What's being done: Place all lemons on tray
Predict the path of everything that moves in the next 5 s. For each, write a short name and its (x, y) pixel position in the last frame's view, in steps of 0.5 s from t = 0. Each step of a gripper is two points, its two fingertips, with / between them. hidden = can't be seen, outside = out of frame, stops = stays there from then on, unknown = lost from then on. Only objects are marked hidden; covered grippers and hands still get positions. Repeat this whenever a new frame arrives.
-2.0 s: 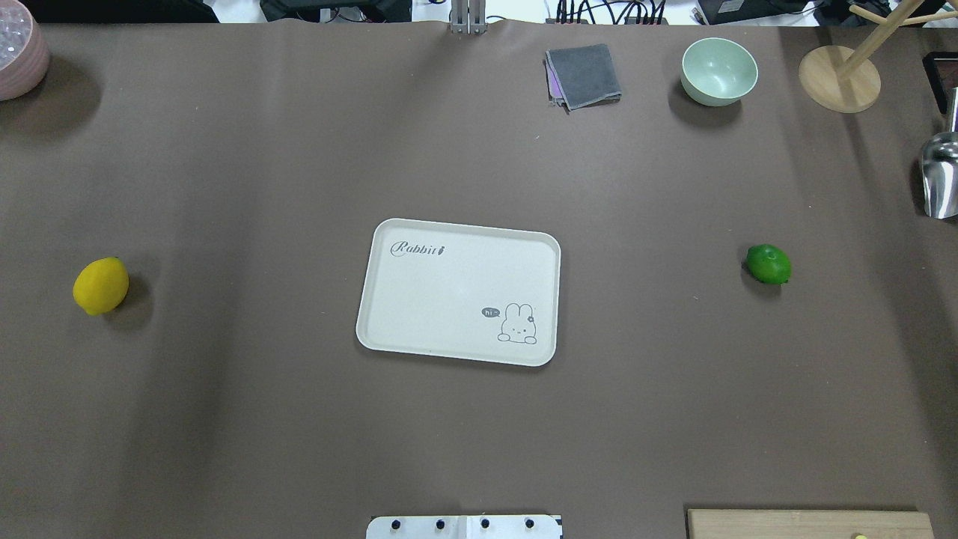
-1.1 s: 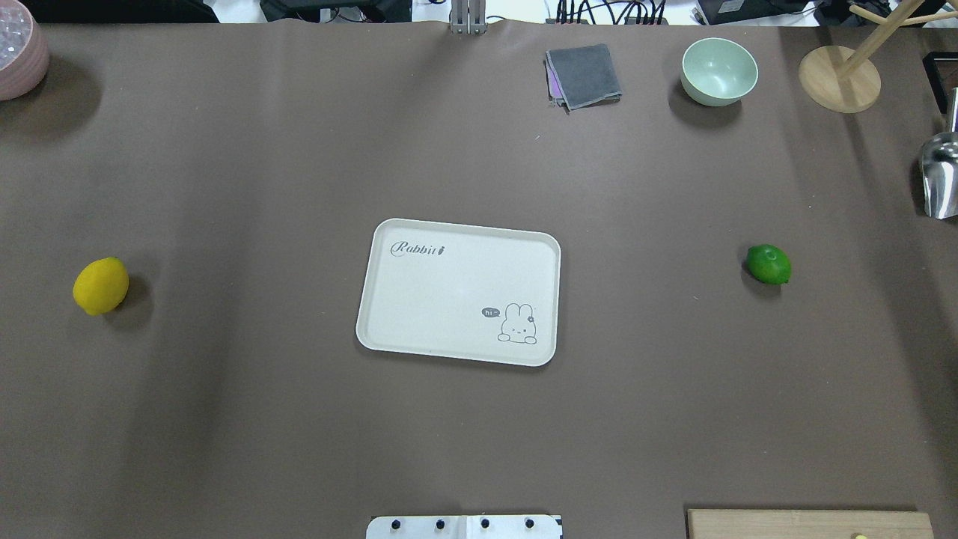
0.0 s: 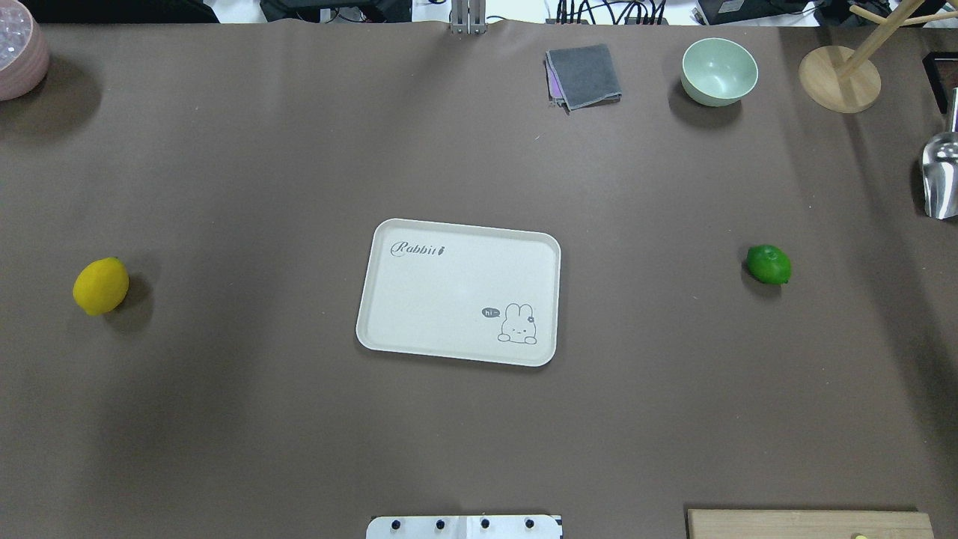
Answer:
yellow lemon: (100, 286) (100, 286) (100, 286) (100, 286) (100, 286) (100, 286) (102, 288) (103, 290) (87, 277) (94, 250) (143, 234)
green lemon: (768, 265) (768, 265) (768, 265) (768, 265) (768, 265) (768, 265) (762, 264) (754, 264) (689, 251) (620, 259) (583, 267)
robot's left gripper: outside outside outside/(34, 241) (27, 256)/(87, 253) (55, 271)/(111, 270) (74, 284)/(126, 282) (85, 291)/(121, 290) (85, 294)/(121, 292) (69, 280)/(107, 277) (69, 257)/(111, 254) (123, 198)/(169, 195)
robot's right gripper: outside (956, 222)/outside (855, 205)/(913, 216) (794, 227)/(849, 233) (755, 256)/(807, 257) (741, 260)/(792, 259) (743, 260)/(775, 257) (729, 257)/(759, 255) (667, 243)/(698, 245) (599, 250)/(630, 252) (526, 261)/(558, 260)

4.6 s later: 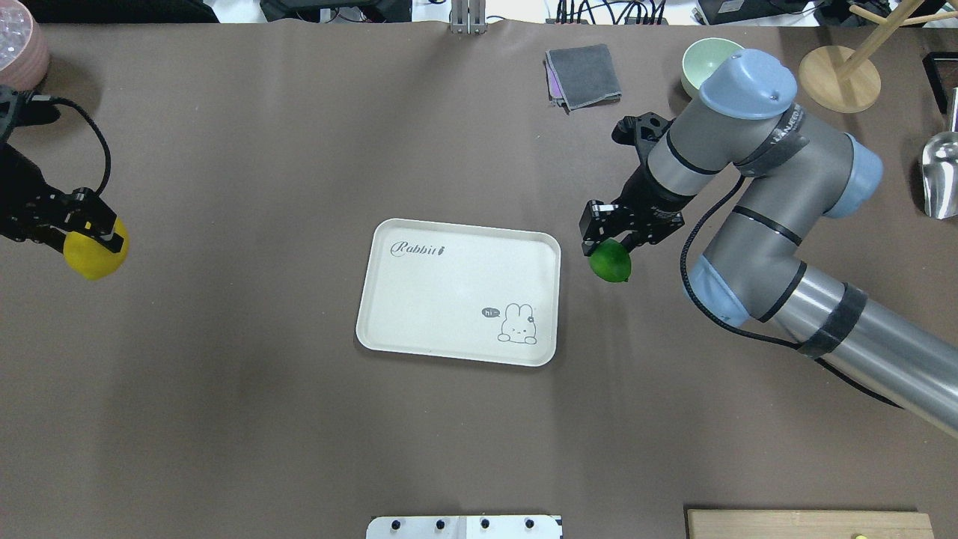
yellow lemon: (96, 246) (151, 232) (207, 218) (271, 224) (353, 271) (423, 300) (447, 300) stops
green lemon: (609, 260) (578, 268) (547, 276) (525, 281) stops
robot's left gripper: (75, 248)/(118, 245) (134, 191)/(180, 188) (185, 194)/(232, 189) (245, 222)/(292, 217) (331, 273)/(377, 265) (403, 304)/(445, 293) (426, 304)/(464, 291) (428, 306)/(476, 290) (404, 282)/(460, 265) (283, 231)/(345, 219) (130, 215)/(193, 209)
robot's right gripper: (587, 252)/(618, 254) (520, 264)/(551, 262) (508, 257)/(550, 255) (588, 200)/(637, 205) (695, 212)/(739, 213) (777, 242)/(819, 232) (863, 231)/(910, 218) (945, 221)/outside outside outside outside

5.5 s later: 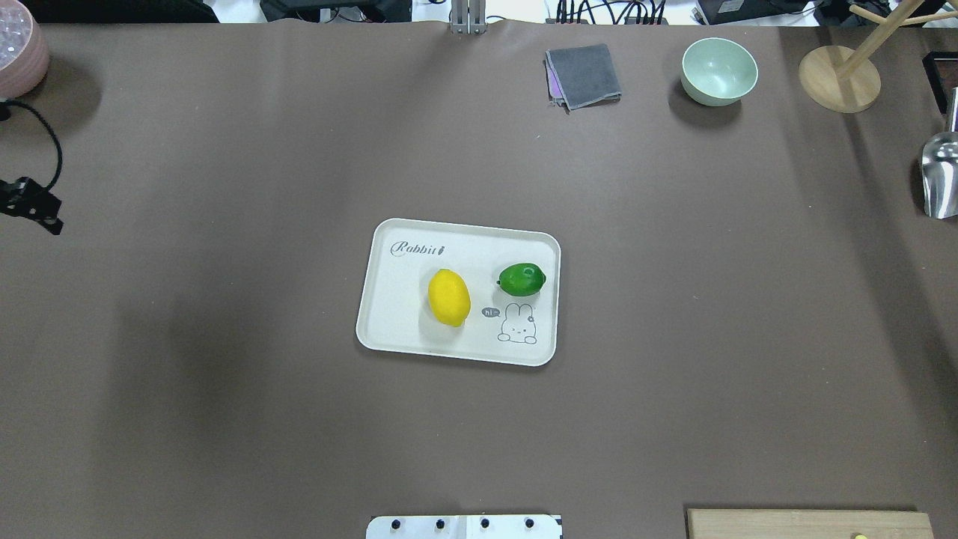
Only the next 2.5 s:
robot's left gripper: outside/(62, 228) outside outside outside outside outside

